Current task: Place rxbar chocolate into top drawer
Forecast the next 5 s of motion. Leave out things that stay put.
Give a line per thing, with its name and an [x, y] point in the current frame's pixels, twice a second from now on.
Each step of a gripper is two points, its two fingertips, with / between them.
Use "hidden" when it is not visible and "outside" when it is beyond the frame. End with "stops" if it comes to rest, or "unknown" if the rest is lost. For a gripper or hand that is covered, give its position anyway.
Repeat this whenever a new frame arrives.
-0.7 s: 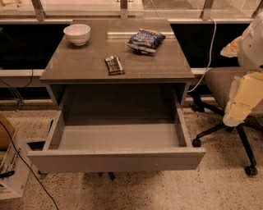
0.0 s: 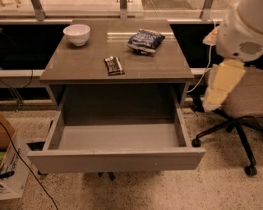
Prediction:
robot gripper: [208, 109]/[204, 41] [185, 95]/[183, 36] [168, 85]/[166, 32] [153, 78]/[152, 31] [145, 76]/[145, 32] [138, 78]/[139, 36] [125, 82]/[128, 45] [119, 82]/[123, 48] [113, 82]/[117, 52] [108, 80]/[113, 56] [106, 77]/[109, 60]

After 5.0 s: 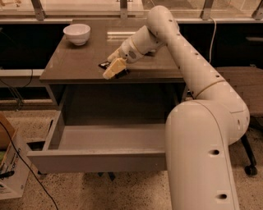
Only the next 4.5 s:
black rxbar chocolate bar: [114, 69] [116, 71] [118, 73] [122, 75] [127, 76] [132, 78] [132, 89] [128, 104] [121, 116] [116, 125]
robot gripper: [106, 77]/[109, 60] [107, 77]/[109, 63] [108, 77]/[109, 66] [111, 77]/[111, 68] [116, 77]/[115, 69] [120, 78]/[120, 70] [120, 89]/[119, 81] [115, 103]/[114, 96] [108, 114]/[108, 107] [104, 123]/[105, 116]

